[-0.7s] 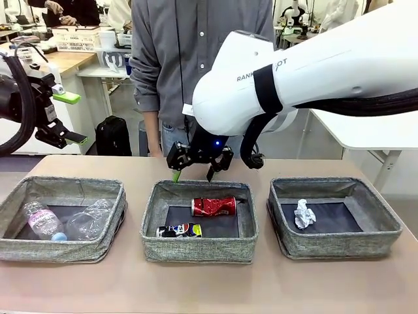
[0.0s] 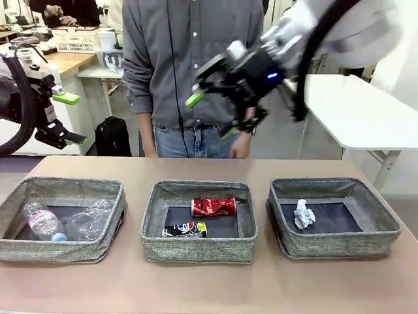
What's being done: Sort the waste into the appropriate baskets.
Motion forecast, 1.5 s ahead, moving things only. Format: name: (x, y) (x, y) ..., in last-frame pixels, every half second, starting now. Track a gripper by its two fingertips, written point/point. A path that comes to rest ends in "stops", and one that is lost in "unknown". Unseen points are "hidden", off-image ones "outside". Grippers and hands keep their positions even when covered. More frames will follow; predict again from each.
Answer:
robot's right gripper: (219, 136)/(189, 106) (293, 174)/(274, 135) stops

